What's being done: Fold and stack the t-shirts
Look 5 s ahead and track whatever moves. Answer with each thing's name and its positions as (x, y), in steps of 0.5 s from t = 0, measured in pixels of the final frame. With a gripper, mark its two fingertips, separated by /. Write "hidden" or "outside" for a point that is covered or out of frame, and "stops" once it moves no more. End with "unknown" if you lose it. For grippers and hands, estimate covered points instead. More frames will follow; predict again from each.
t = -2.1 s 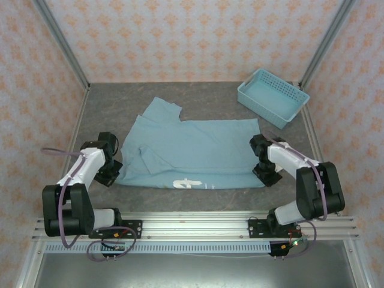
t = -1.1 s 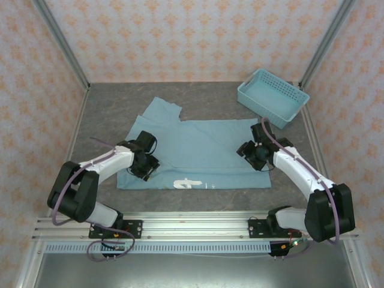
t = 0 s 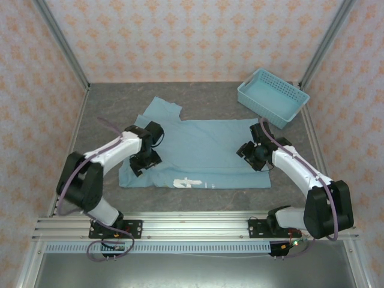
robot's left gripper: (141, 173)/(153, 166) (127, 184)/(136, 176) (118, 179)/(127, 172) (144, 173)/(152, 164) (151, 172)/(156, 168) (156, 163)/(157, 163) (169, 148)/(169, 148) (173, 146)/(173, 146) (169, 143)/(178, 143) (177, 156)/(186, 154) (187, 163)/(195, 161)
robot's right gripper: (241, 155)/(250, 163) (240, 159)/(249, 168) (241, 160)/(250, 168) (233, 153)/(242, 162) (233, 153)/(242, 162) (233, 153)/(242, 162) (233, 154)/(242, 162) (233, 154)/(242, 163) (234, 156)/(244, 166) (237, 163)/(245, 178) (241, 155)/(247, 169)

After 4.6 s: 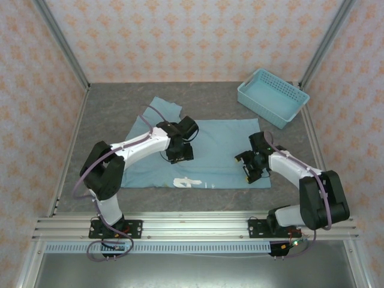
light blue t-shirt: (191, 150) (191, 150) (191, 150) (191, 150) (191, 150) (191, 150) (191, 149) (190, 151) (188, 154) (186, 157) (186, 159)
robot's left gripper: (180, 160)/(188, 158) (188, 163)/(196, 162) (196, 165)/(201, 164) (197, 167)/(199, 167) (200, 172)/(202, 172) (199, 164)/(201, 164) (199, 163)/(201, 163) (166, 156)/(169, 154) (143, 171)/(145, 170) (136, 180)/(138, 179) (135, 144)/(141, 140)
robot's right gripper: (238, 162)/(246, 177) (241, 155)/(248, 169) (243, 146)/(248, 158) (246, 142)/(252, 153) (247, 149)/(253, 161) (247, 149)/(253, 161) (247, 154)/(253, 165) (250, 160)/(256, 169) (252, 171)/(257, 178) (247, 182)/(253, 189) (247, 156)/(255, 166)

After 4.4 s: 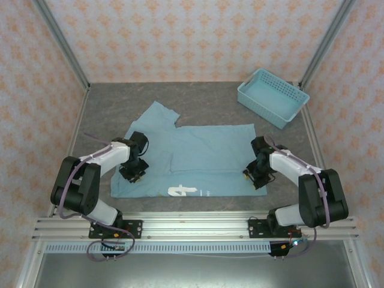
light blue t-shirt: (186, 157) (186, 159) (186, 161) (187, 162) (187, 162) (187, 162) (187, 162) (187, 162) (187, 165) (187, 170) (187, 175)
robot's left gripper: (137, 179)/(138, 178) (130, 167)/(135, 163) (148, 107)/(158, 102) (149, 104)/(159, 101) (151, 107)/(155, 106) (154, 108)/(154, 108) (155, 105)/(155, 105) (157, 106)/(157, 106) (151, 110)/(151, 110) (136, 122)/(136, 122) (120, 155)/(120, 155)
robot's right gripper: (248, 179)/(253, 186) (249, 171)/(256, 181) (241, 125)/(251, 132) (243, 122)/(253, 129) (243, 122)/(253, 129) (249, 128)/(257, 135) (250, 130)/(257, 135) (251, 129)/(256, 132) (255, 132)/(255, 132) (260, 134)/(260, 134) (262, 152)/(262, 152)

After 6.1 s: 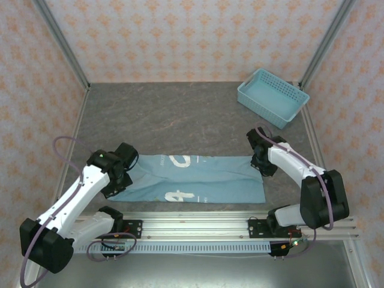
light blue t-shirt: (187, 179) (187, 179) (187, 179) (187, 176) (188, 173) (188, 164) stops
robot's left gripper: (116, 189)/(116, 189) (114, 191)/(118, 189) (113, 165)/(122, 157) (118, 155)/(126, 149) (120, 149)/(120, 149) (113, 148)/(120, 143) (123, 194)/(129, 188) (127, 197)/(131, 189) (129, 194)/(131, 188) (126, 188)/(126, 187) (120, 167)/(120, 167)
robot's right gripper: (263, 168)/(267, 170) (261, 169)/(263, 170) (251, 162)/(255, 164) (250, 158)/(254, 160) (253, 154)/(256, 156) (252, 145)/(259, 150) (244, 147)/(251, 151) (245, 150)/(252, 154) stops

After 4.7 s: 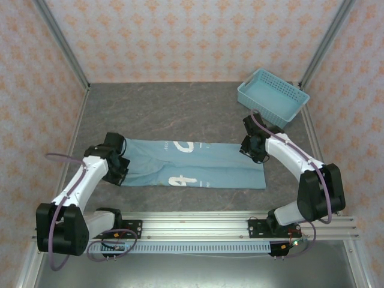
light blue t-shirt: (188, 164) (188, 164) (187, 164) (187, 164) (193, 154) (198, 148) (202, 145) stops
robot's left gripper: (122, 176)/(122, 176) (118, 168)/(118, 168) (109, 168)/(118, 163) (132, 172)/(136, 168) (141, 153)/(143, 151) (174, 106)/(177, 103) (183, 98)/(190, 90) (179, 139)/(189, 135) (188, 198)/(200, 195) (194, 198)/(194, 198) (189, 200)/(189, 200)
robot's right gripper: (246, 152)/(252, 156) (246, 152)/(252, 156) (247, 158)/(253, 161) (244, 154)/(251, 157) (248, 159)/(254, 162) (232, 178)/(238, 184) (216, 174)/(223, 183) (236, 155)/(246, 163) (239, 176)/(250, 181) (239, 182)/(250, 188) (231, 191)/(240, 195)

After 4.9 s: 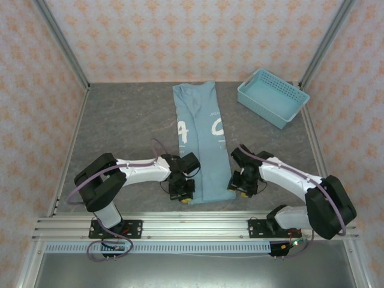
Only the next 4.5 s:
light blue t-shirt: (203, 143) (203, 143) (201, 146) (200, 140) (199, 132) (199, 124) stops
robot's left gripper: (189, 200)/(189, 200) (189, 200)/(189, 200) (182, 204)/(182, 204) (182, 175)/(182, 175) (179, 148)/(179, 148) (179, 130)/(179, 130) (171, 134)/(179, 127) (182, 139)/(183, 139) (183, 130)/(184, 129) (171, 130)/(175, 127)
robot's right gripper: (232, 190)/(242, 194) (233, 194)/(237, 195) (230, 199)/(230, 199) (229, 175)/(229, 175) (225, 144)/(225, 144) (222, 129)/(222, 129) (220, 120)/(228, 126) (220, 137)/(220, 137) (218, 128)/(218, 129) (220, 124)/(224, 127)

